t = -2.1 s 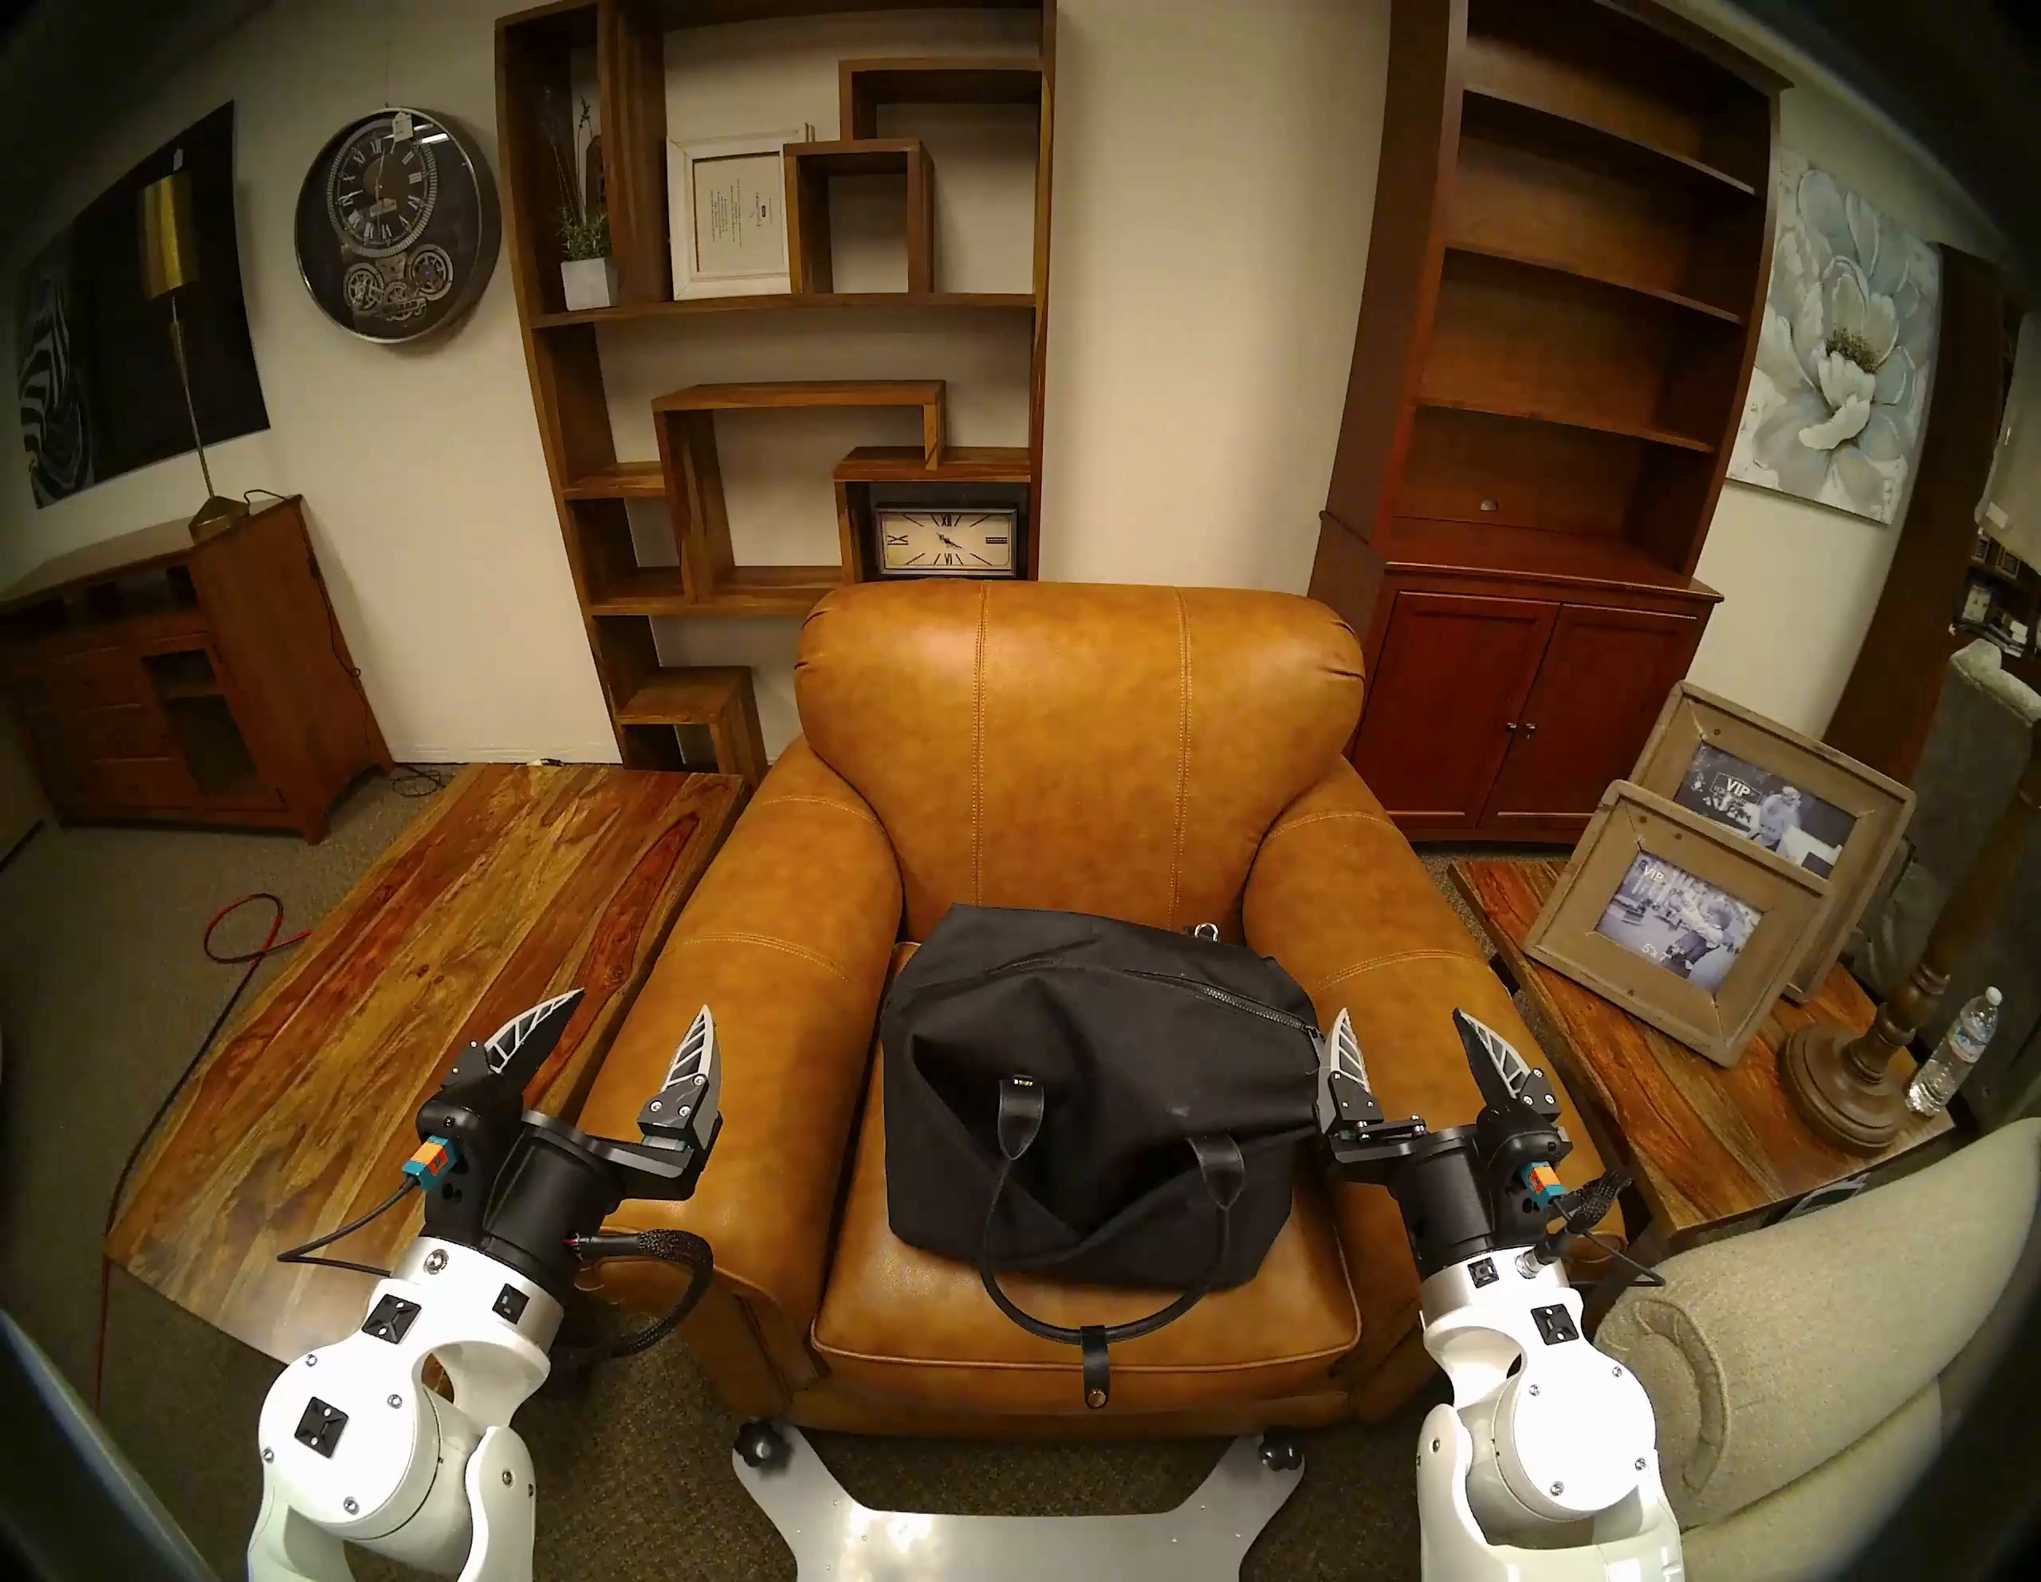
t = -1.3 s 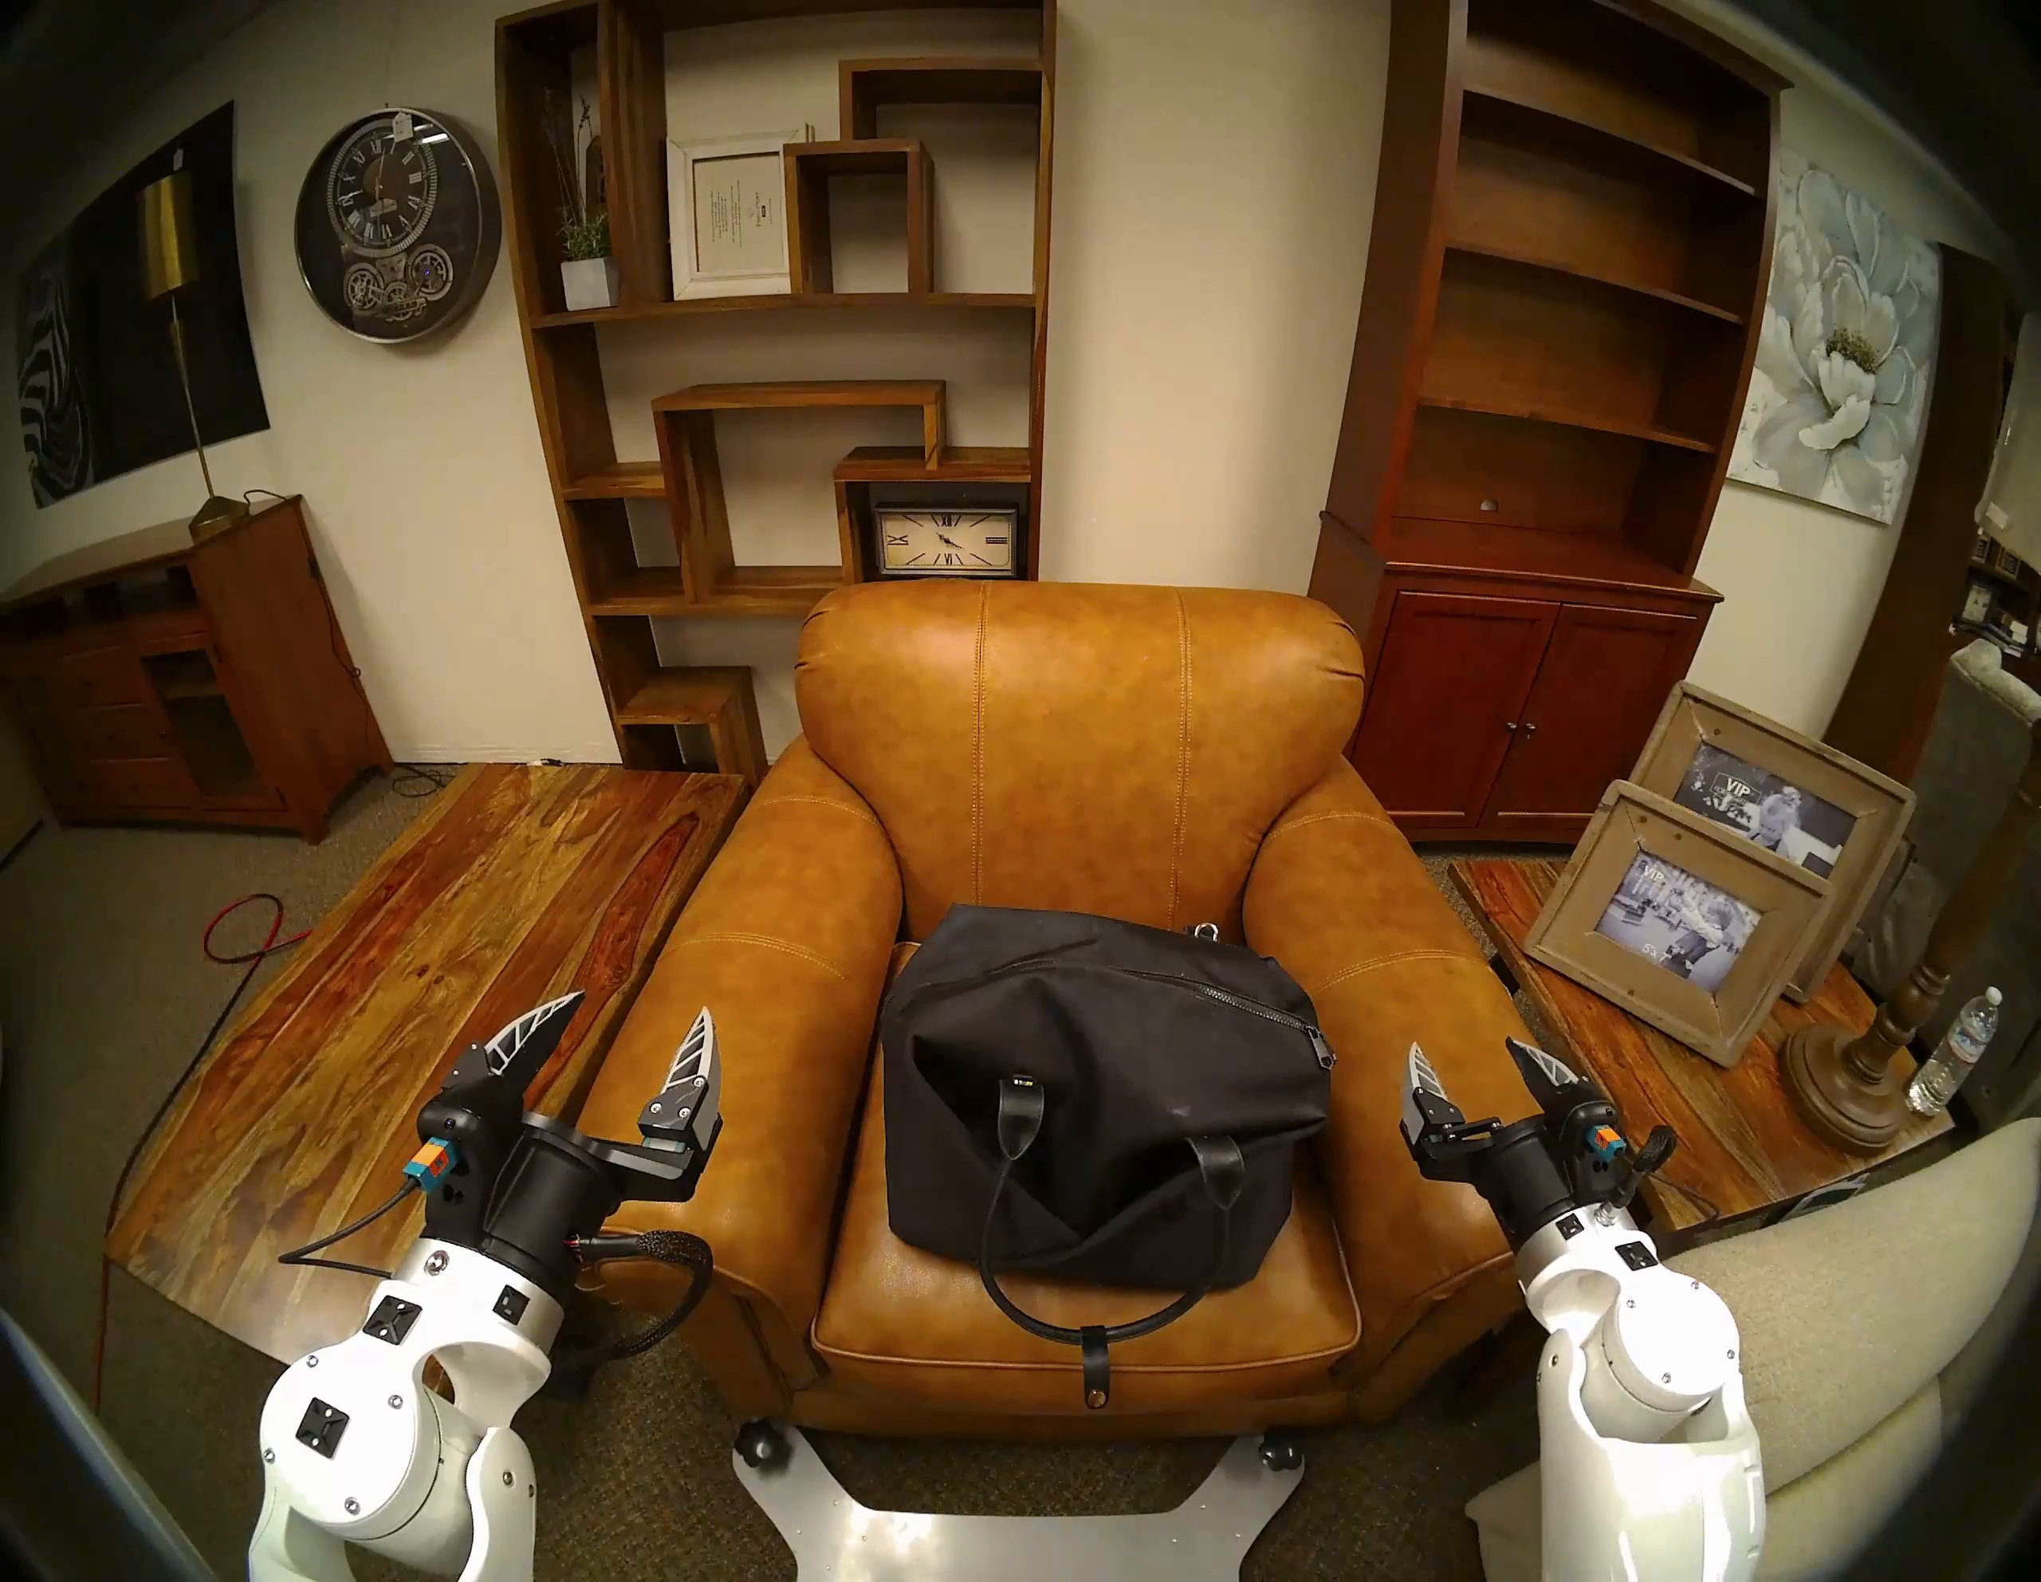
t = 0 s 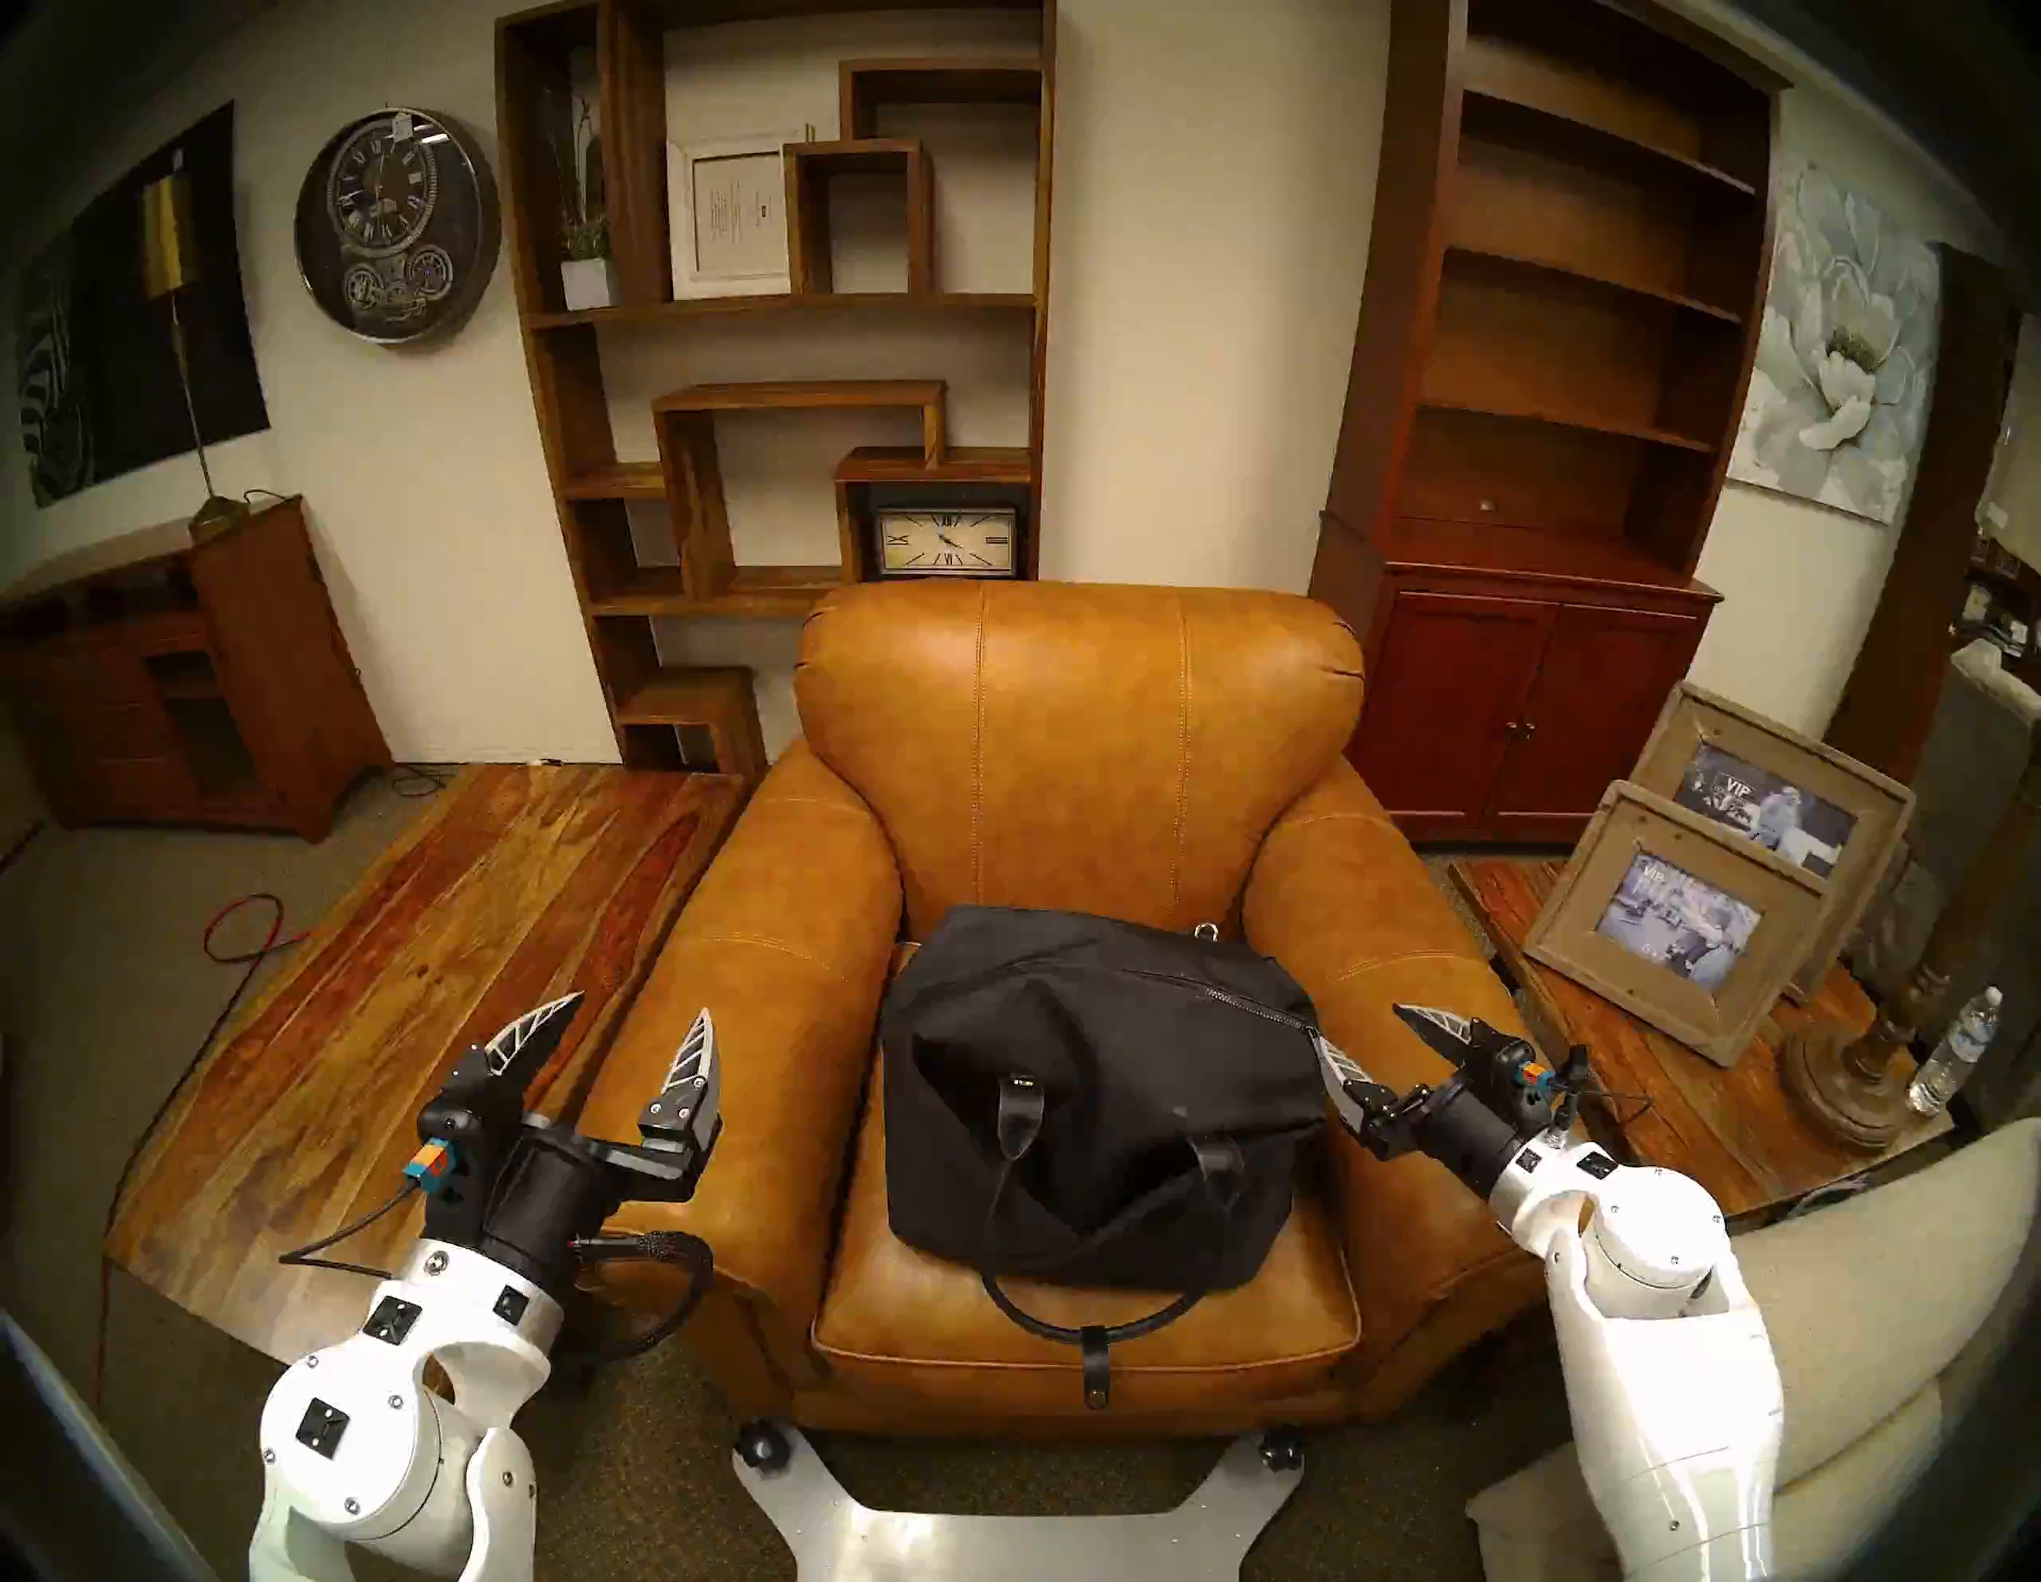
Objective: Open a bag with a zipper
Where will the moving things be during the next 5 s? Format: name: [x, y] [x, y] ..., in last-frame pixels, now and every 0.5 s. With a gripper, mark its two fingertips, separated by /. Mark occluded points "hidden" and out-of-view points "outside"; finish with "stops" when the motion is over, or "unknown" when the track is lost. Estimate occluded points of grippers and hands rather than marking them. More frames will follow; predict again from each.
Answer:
robot's right gripper: [1390, 1006]/[1317, 1040] [1359, 1031]/[1284, 1060] [1381, 1062]/[1306, 1082] [1359, 1064]/[1288, 1083] [1348, 1034]/[1278, 1052] [1334, 1043]/[1283, 1055] [1322, 1052]/[1286, 1058] [1315, 1049]/[1287, 1054] [1307, 1049]/[1296, 1051] [1297, 1033]/[1294, 1033] [1252, 1012]/[1249, 1013]

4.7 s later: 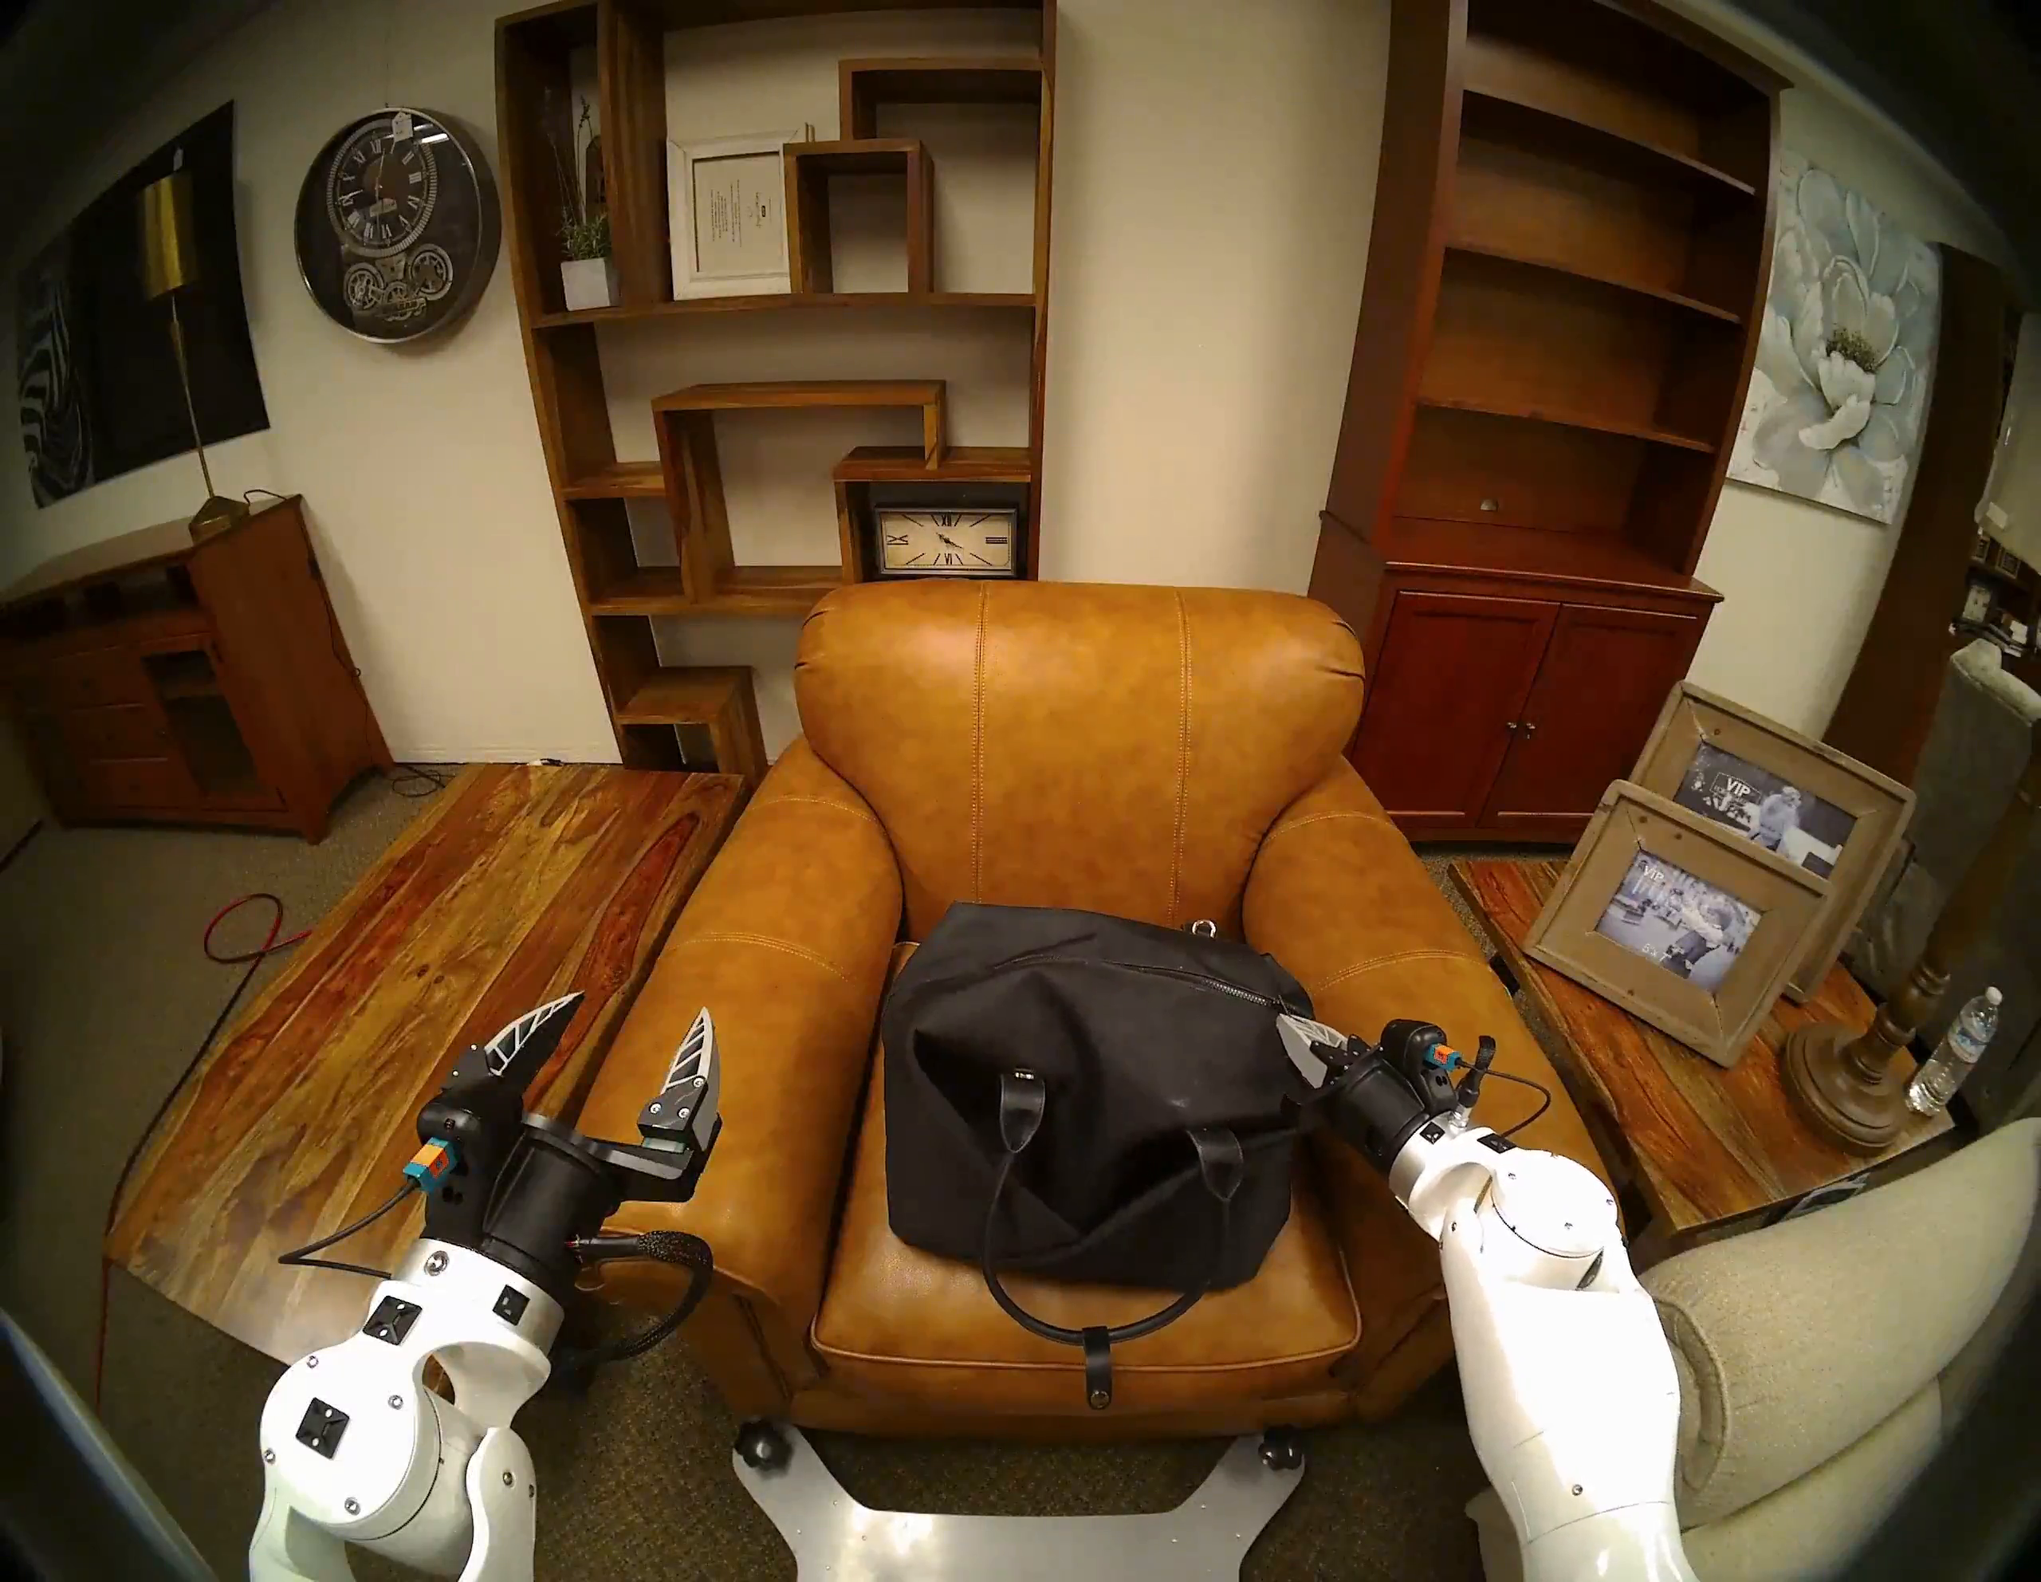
robot's right gripper: [1282, 1016]/[1280, 1016] [1231, 1009]/[1228, 1010] [1182, 985]/[1179, 986] [1111, 1011]/[1108, 1012] [1048, 1014]/[1044, 1015] [984, 995]/[981, 996] [926, 990]/[922, 991] [878, 992]/[875, 993] [839, 993]/[836, 994] [810, 997]/[807, 999] [752, 1018]/[749, 1020]

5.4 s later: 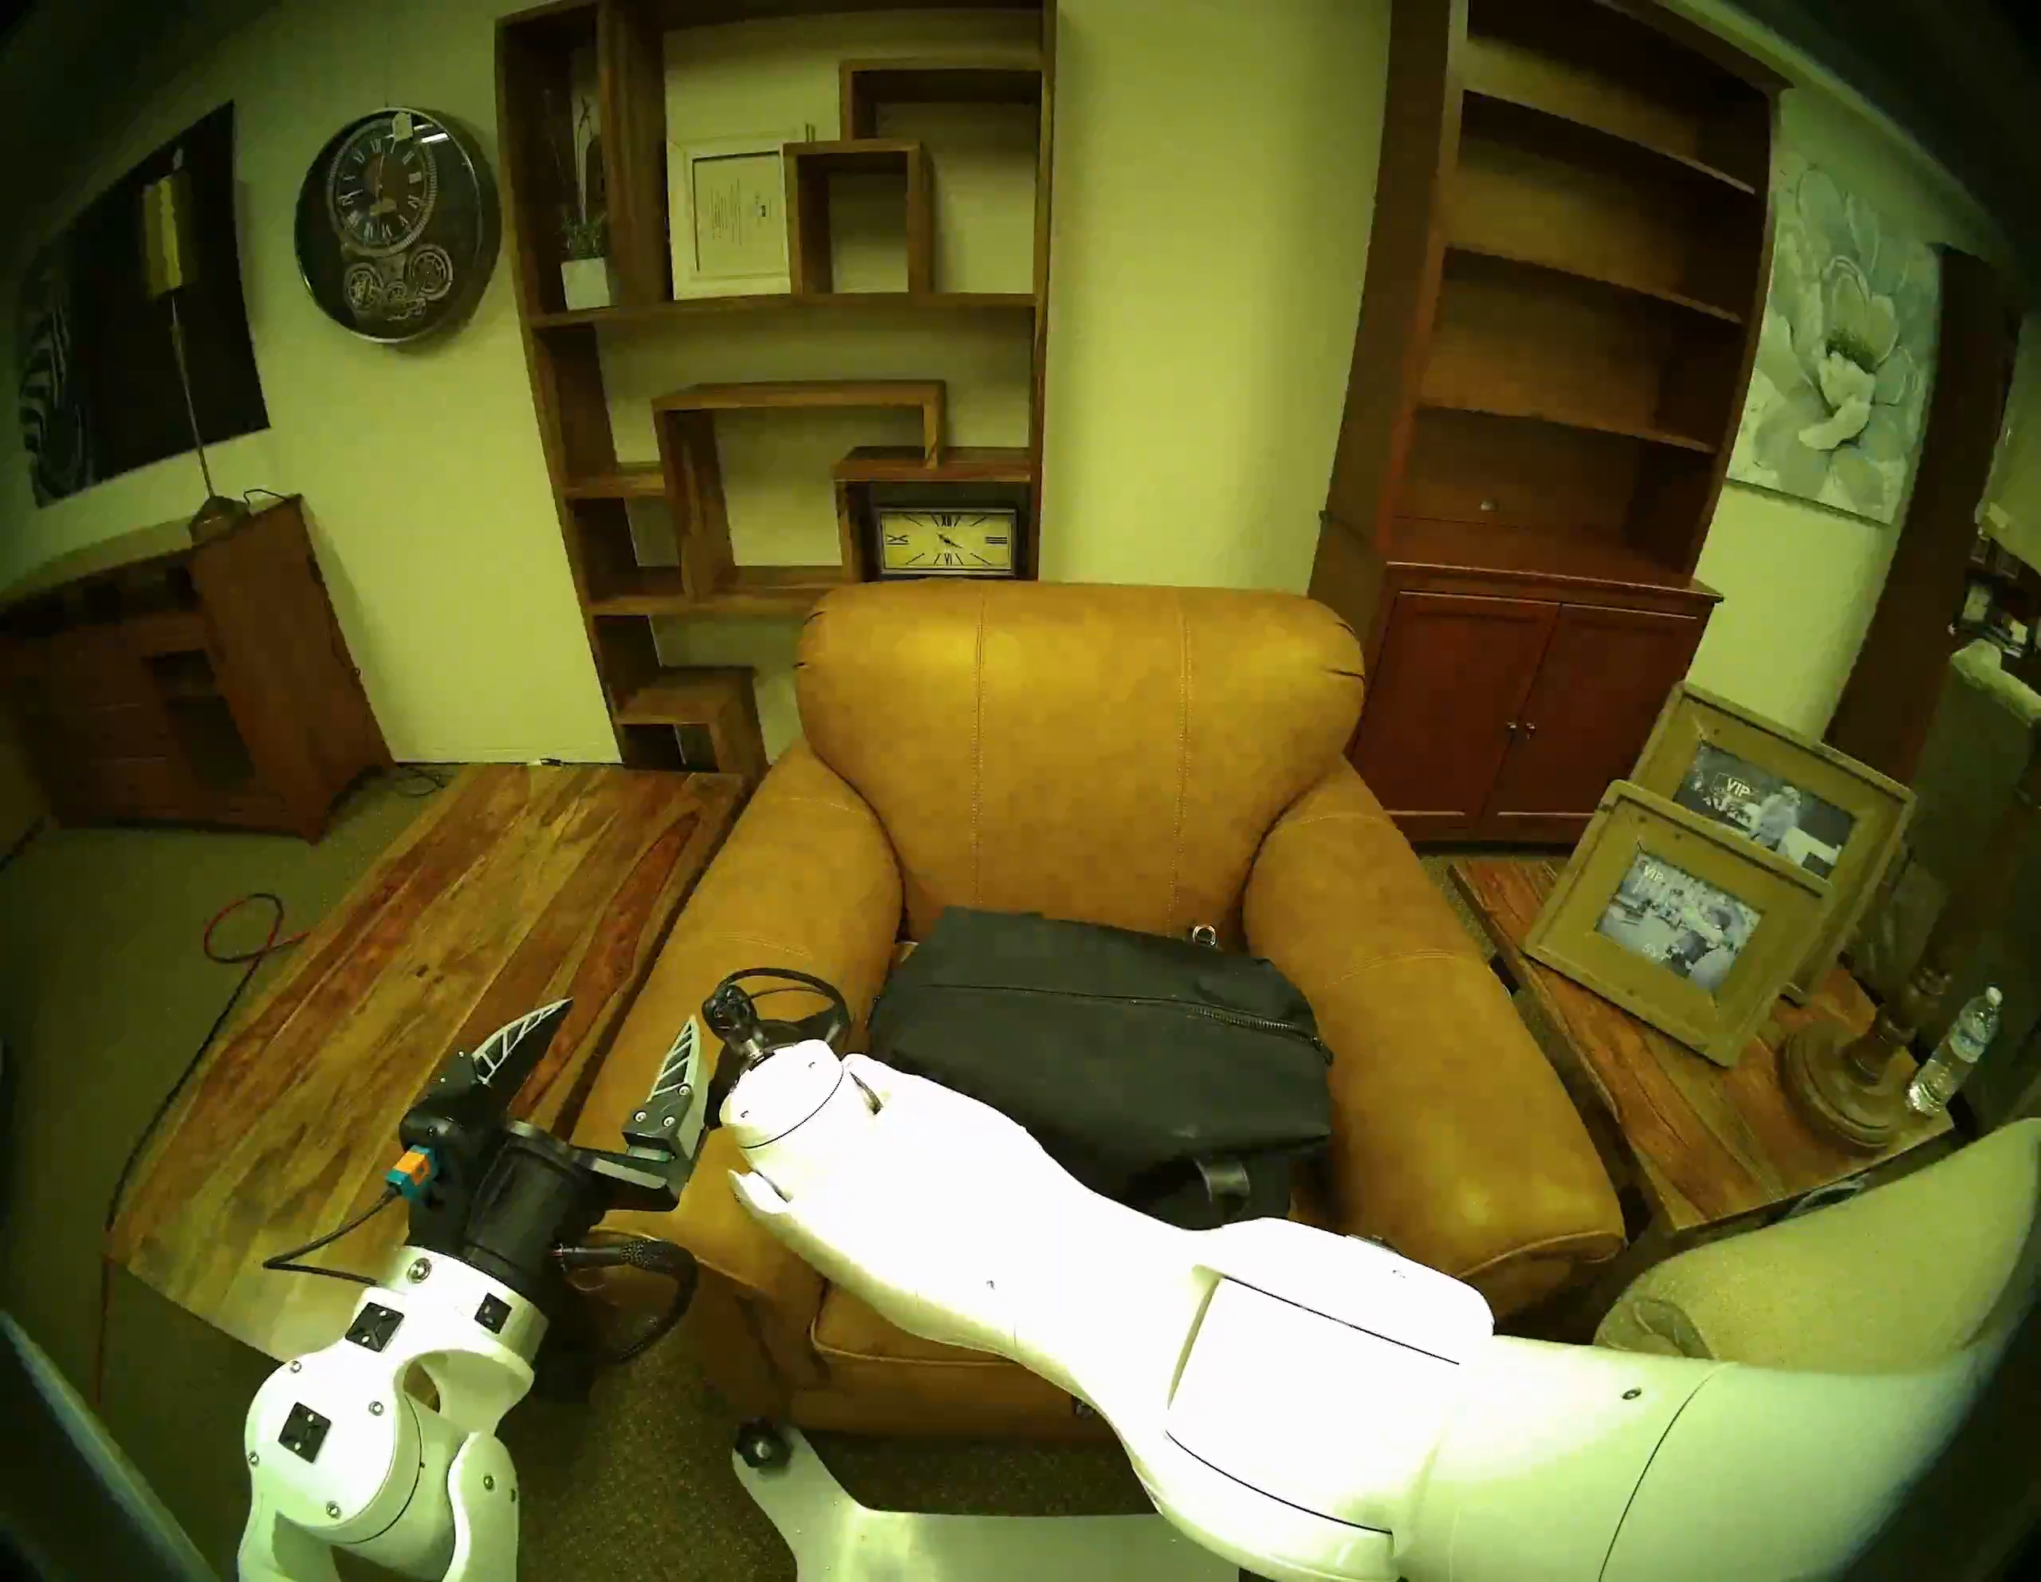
robot's right gripper: [744, 1041]/[741, 1043] [722, 1016]/[719, 1018] [841, 895]/[756, 924] [968, 866]/[879, 878] [1046, 895]/[951, 898] [1150, 922]/[1053, 918] [1228, 958]/[1127, 952] [1299, 987]/[1190, 984] [1457, 918]/[1345, 918] [1527, 906]/[1415, 923] [1450, 964]/[1347, 1013]

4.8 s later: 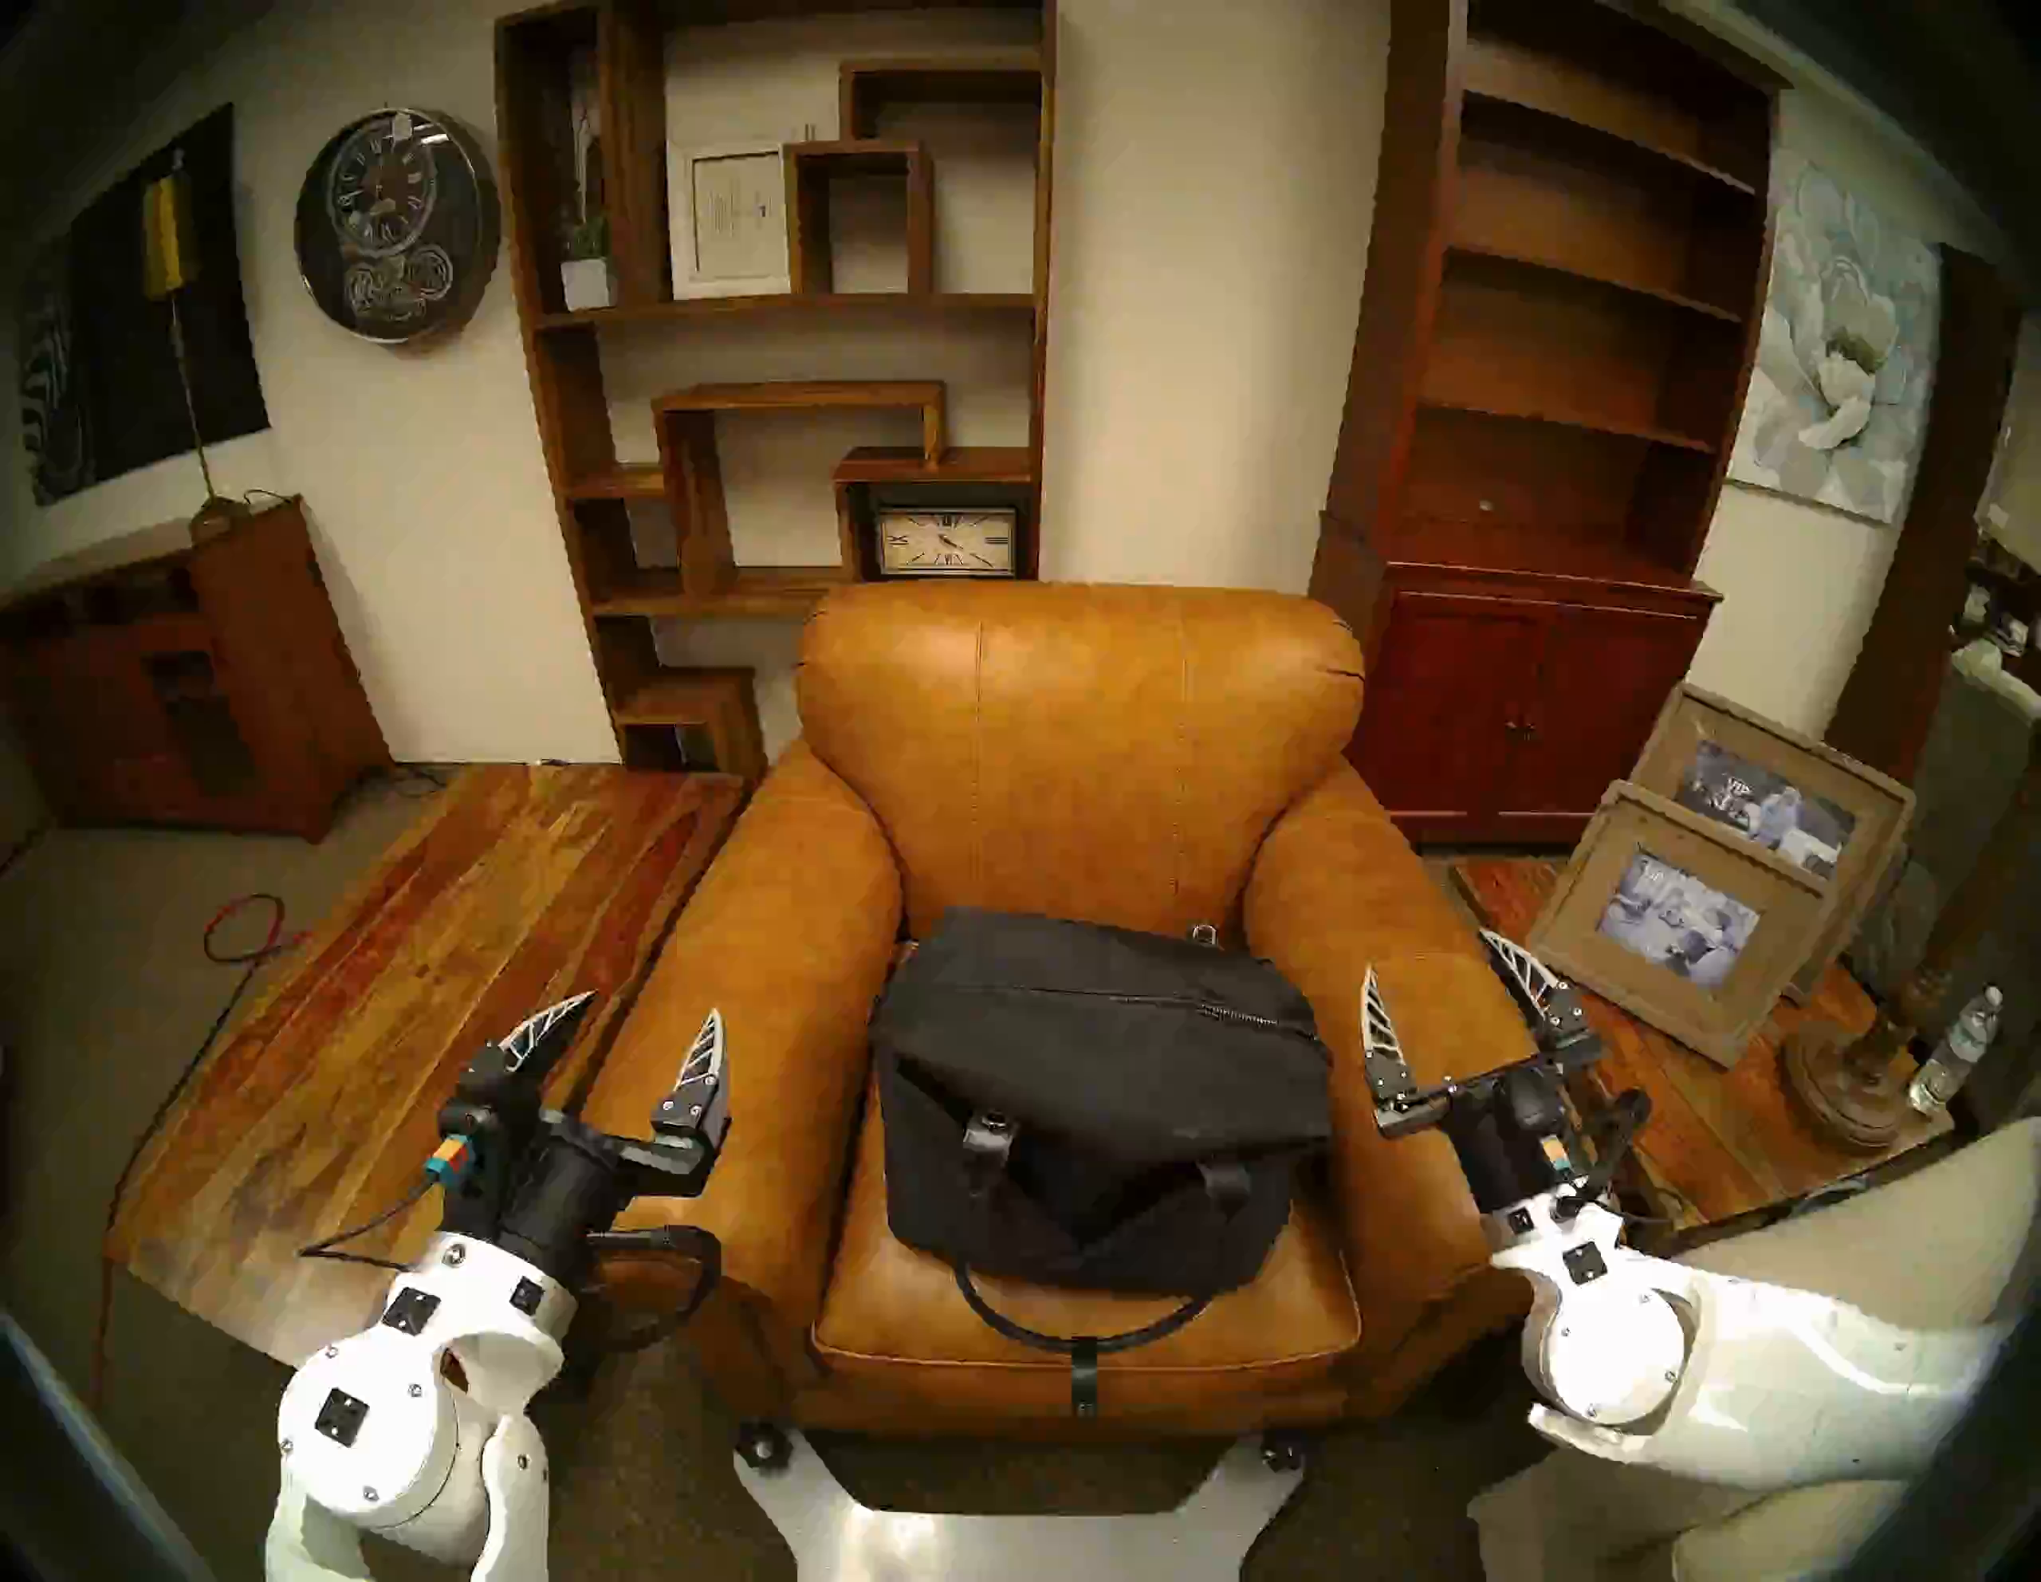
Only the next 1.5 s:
robot's right gripper: [1475, 931]/[1367, 969] [1453, 963]/[1356, 1020] [1410, 1037]/[1330, 1111] [1364, 1095]/[1300, 1173]

